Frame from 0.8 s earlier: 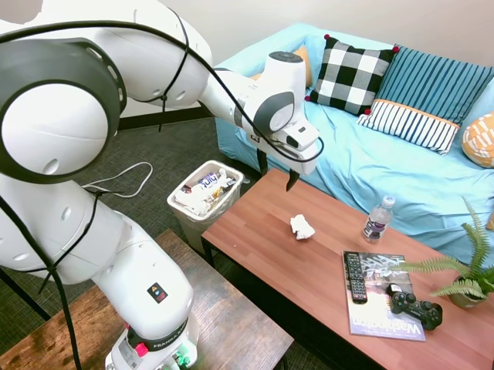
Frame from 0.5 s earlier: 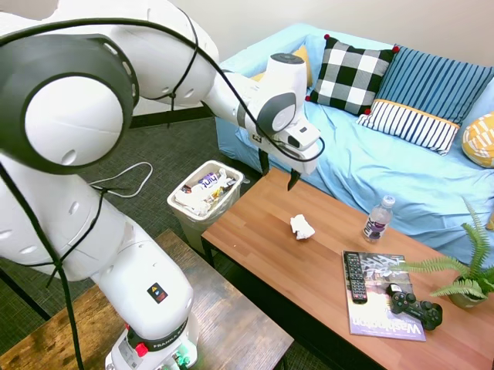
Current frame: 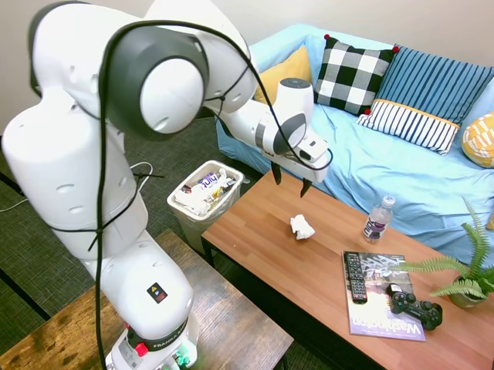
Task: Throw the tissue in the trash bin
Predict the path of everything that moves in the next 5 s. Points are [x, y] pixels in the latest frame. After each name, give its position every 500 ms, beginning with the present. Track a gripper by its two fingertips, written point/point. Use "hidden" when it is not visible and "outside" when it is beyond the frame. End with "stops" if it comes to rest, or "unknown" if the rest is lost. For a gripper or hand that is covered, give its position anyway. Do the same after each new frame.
crumpled white tissue: [302, 227] [302, 227] [302, 227] [300, 226] [300, 226] [299, 226] [285, 211] [258, 182] [232, 170] [215, 171] [211, 173]
gripper: [302, 194]/[281, 182] [313, 209]/[292, 200] [313, 222]/[292, 214] [309, 226]/[289, 218] [306, 230]/[289, 222] [302, 229]/[293, 224] [298, 224]/[295, 223] [266, 184]/[266, 183] [223, 171]/[223, 171] [214, 174]/[214, 174] [214, 175]/[211, 174]

